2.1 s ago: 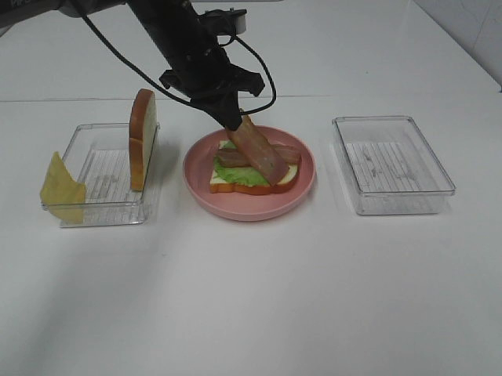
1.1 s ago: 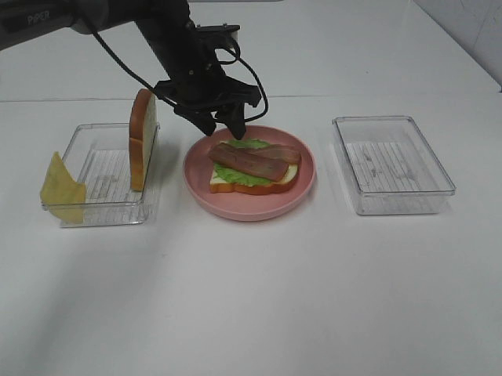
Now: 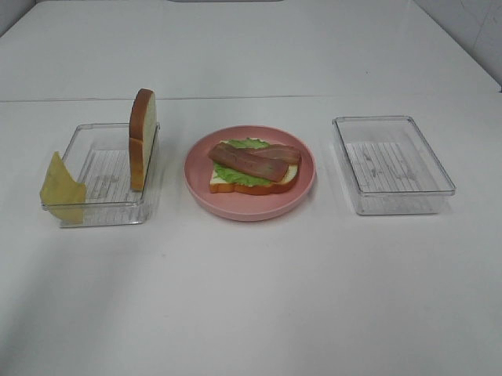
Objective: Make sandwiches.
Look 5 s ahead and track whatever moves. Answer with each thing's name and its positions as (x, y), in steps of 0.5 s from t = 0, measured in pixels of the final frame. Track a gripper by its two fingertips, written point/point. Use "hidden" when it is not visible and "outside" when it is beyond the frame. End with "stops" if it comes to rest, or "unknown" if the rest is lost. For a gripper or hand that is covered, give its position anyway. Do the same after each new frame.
yellow cheese slice: (63, 191) (63, 191) (63, 191) (63, 191) (62, 191) (61, 190) (61, 190) (50, 166) (27, 86) (97, 92) (182, 111)
black robot gripper: outside (0, 38)/(32, 40) (0, 136)/(52, 139) (4, 176)/(75, 182) (15, 182)/(69, 187) (28, 181)/(61, 186) (42, 181)/(52, 184) (36, 158)/(43, 161) (6, 79)/(13, 82) (79, 86)/(85, 88) (167, 105)/(173, 106)

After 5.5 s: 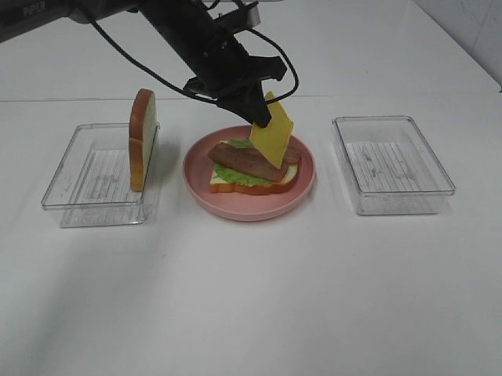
yellow cheese slice: (271, 132) (262, 138) (253, 146) (249, 154) (242, 157) stops
white bread slice: (143, 139) (143, 139) (143, 139) (143, 139) (143, 139) (143, 139) (143, 139) (143, 139) (137, 139) (127, 113) (130, 51)
black robot gripper: (262, 125)/(267, 125) (251, 133)/(257, 133) (241, 140)/(246, 140) (230, 138)/(250, 137) (209, 118)/(260, 115) (173, 55)/(241, 55) (89, 36)/(165, 48) (100, 97)/(169, 111) (112, 135)/(158, 146) (115, 109)/(132, 115) (117, 47)/(136, 50)

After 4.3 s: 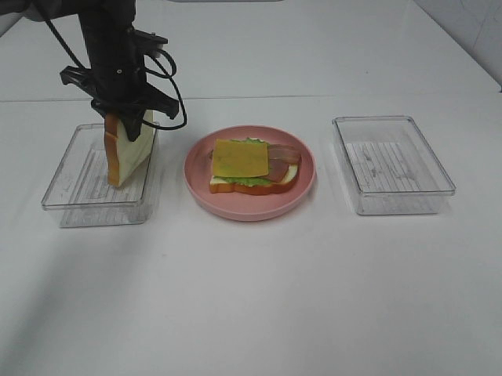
white bread slice: (129, 138) (125, 62) (162, 70) (209, 98) (256, 126) (260, 136) (256, 143) (251, 152) stops
black robot gripper: (117, 135)/(133, 141) (112, 58)/(130, 62) (147, 68)/(166, 68) (193, 101)/(213, 96) (239, 134)/(259, 124) (236, 140)/(267, 123) (224, 142)/(270, 117) (142, 100)/(200, 100) (33, 61)/(100, 57) (0, 86)/(43, 84) outside

